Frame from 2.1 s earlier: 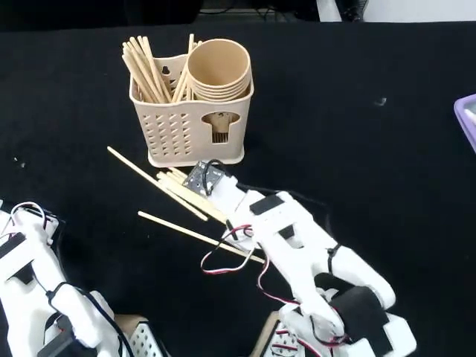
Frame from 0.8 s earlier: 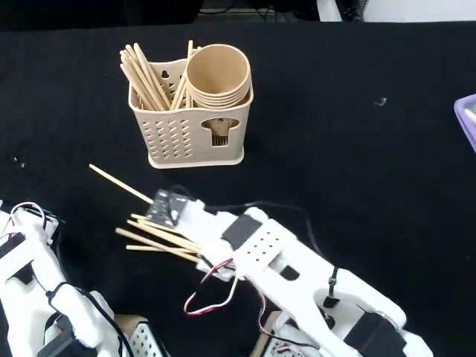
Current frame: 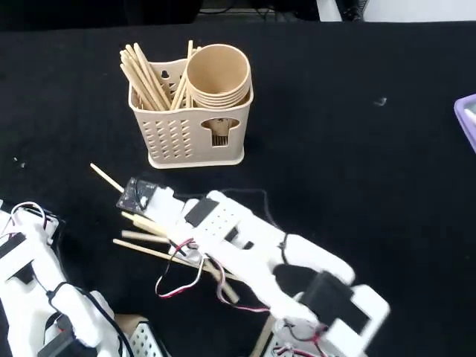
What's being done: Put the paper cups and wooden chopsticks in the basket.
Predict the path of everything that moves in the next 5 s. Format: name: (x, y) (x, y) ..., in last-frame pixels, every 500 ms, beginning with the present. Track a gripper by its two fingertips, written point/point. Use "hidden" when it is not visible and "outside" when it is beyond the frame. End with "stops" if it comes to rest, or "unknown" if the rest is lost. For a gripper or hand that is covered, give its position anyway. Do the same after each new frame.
wooden chopstick: (181, 261) (181, 261) (181, 261) (181, 261) (181, 261) (181, 261) (181, 261) (181, 261) (180, 262) (174, 272) (160, 293)
wooden chopstick: (139, 201) (138, 201) (138, 201) (138, 201) (138, 201) (138, 201) (138, 201) (138, 201) (137, 202) (124, 208) (92, 193)
wooden chopstick: (181, 242) (168, 211) (168, 211) (169, 211) (169, 211) (169, 211) (169, 211) (169, 211) (165, 213) (142, 221) (108, 207)
wooden chopstick: (186, 233) (164, 201) (162, 188) (160, 176) stops
wooden chopstick: (183, 238) (156, 213) (153, 195) (151, 178) stops
wooden chopstick: (193, 245) (164, 220) (164, 205) (163, 189) stops
wooden chopstick: (188, 246) (176, 219) (147, 131) (118, 44) (136, 17) (140, 61) (150, 89) stops
wooden chopstick: (195, 251) (183, 221) (153, 134) (123, 48) (141, 22) (150, 64) (174, 86) (158, 89) stops
left gripper: (19, 229)/(31, 223) (19, 229)/(31, 223) (19, 229)/(31, 223) (19, 229)/(31, 223) (19, 229)/(31, 223) (27, 228)/(42, 220) (72, 221)/(98, 206) (118, 219)/(146, 197) (127, 225)/(151, 205) (123, 227)/(132, 220) (93, 210)/(101, 206)
right gripper: (171, 245)/(176, 235) (160, 216)/(165, 208) (138, 139)/(148, 130) (117, 62)/(130, 53) (127, 9)/(142, 10) (155, 67)/(170, 66) (217, 158)/(240, 149) (242, 205)/(263, 196) stops

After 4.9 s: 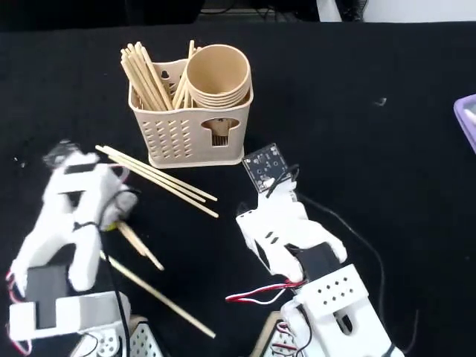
wooden chopstick: (158, 295) (164, 283) stops
wooden chopstick: (103, 206) (49, 141) (43, 52) (112, 32) (139, 53) (149, 83) (151, 89) stops
wooden chopstick: (119, 221) (63, 152) (55, 62) (118, 40) (146, 58) (161, 82) (164, 87) stops
wooden chopstick: (160, 173) (160, 173) (160, 173) (160, 173) (160, 173) (160, 173) (160, 173) (160, 173) (160, 173) (160, 173) (144, 174)
wooden chopstick: (150, 174) (150, 174) (150, 174) (150, 174) (150, 174) (150, 174) (150, 174) (150, 174) (150, 174) (150, 174) (135, 174)
wooden chopstick: (163, 186) (163, 186) (163, 186) (163, 186) (163, 186) (163, 186) (163, 186) (163, 186) (163, 186) (163, 186) (148, 186)
left gripper: (104, 225)/(112, 222) (49, 150)/(57, 144) (53, 65)/(66, 60) (100, 20)/(115, 16) (110, 30)/(126, 26) (99, 52)/(119, 46) (39, 132)/(65, 118) (71, 154)/(94, 133) (87, 157)/(106, 132) (94, 164)/(111, 140) (82, 161)/(95, 144)

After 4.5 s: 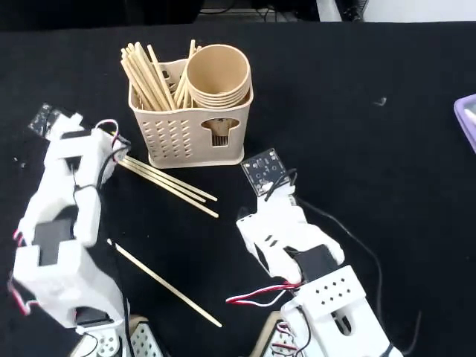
wooden chopstick: (160, 173) (144, 174) (128, 174) (110, 156) (87, 110) (83, 49) (104, 54) (131, 76) (147, 92) stops
wooden chopstick: (150, 174) (135, 174) (119, 173) (101, 155) (79, 109) (134, 166) (150, 187) (151, 194) (152, 198) stops
wooden chopstick: (163, 186) (148, 186) (133, 185) (115, 168) (94, 125) (82, 60) (100, 62) (126, 81) (143, 96) (144, 100) (144, 100)
left gripper: (94, 164)/(111, 140) (82, 161)/(95, 144) (70, 158)/(80, 149) (48, 131)/(55, 125) (9, 66)/(17, 57) (13, 11)/(23, 9) (38, 7)/(54, 4) (64, 17)/(88, 9) (60, 47)/(86, 36) (43, 134)/(65, 122) (76, 242)/(93, 233)

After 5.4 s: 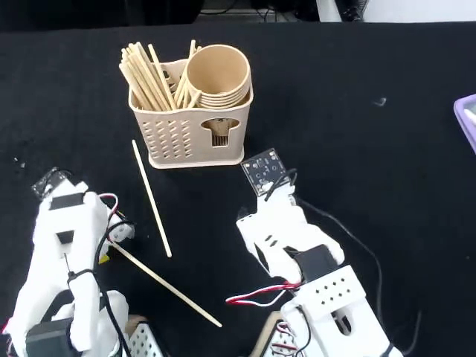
wooden chopstick: (164, 283) (155, 286) (161, 219) (169, 217) (169, 217) (169, 217) (150, 217) (126, 216) (75, 127) (71, 53) (139, 43)
wooden chopstick: (152, 198) (152, 198) (152, 198) (152, 198) (152, 198) (152, 198) (133, 198) (110, 198) (51, 107) (48, 35) (127, 26)
left gripper: (89, 262)/(104, 257) (100, 239)/(109, 232) (129, 170)/(137, 164) (126, 175)/(145, 160) (139, 188)/(170, 173) (143, 189)/(157, 181) (124, 191)/(134, 185) (100, 193)/(109, 187) (49, 106)/(61, 98) (40, 31)/(54, 23) (115, 6)/(130, 4)

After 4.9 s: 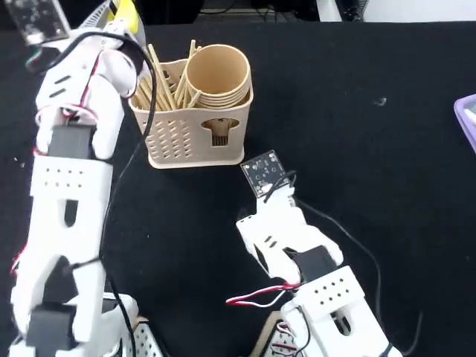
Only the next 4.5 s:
wooden chopstick: (137, 37) (150, 65) (153, 85) (154, 89) stops
wooden chopstick: (126, 21) (134, 47) (147, 83) (150, 90) stops
left gripper: (113, 0)/(126, 0) (120, 28)/(150, 22) (61, 115)/(89, 109) (66, 189)/(78, 187) (83, 218)/(91, 215) (104, 235)/(112, 233) (108, 246)/(116, 243) stops
right gripper: (242, 210)/(263, 202) (242, 210)/(263, 202) (244, 209)/(263, 201) (268, 192)/(279, 188) (299, 204)/(308, 203) (310, 232)/(318, 232) (307, 242)/(315, 242) stops

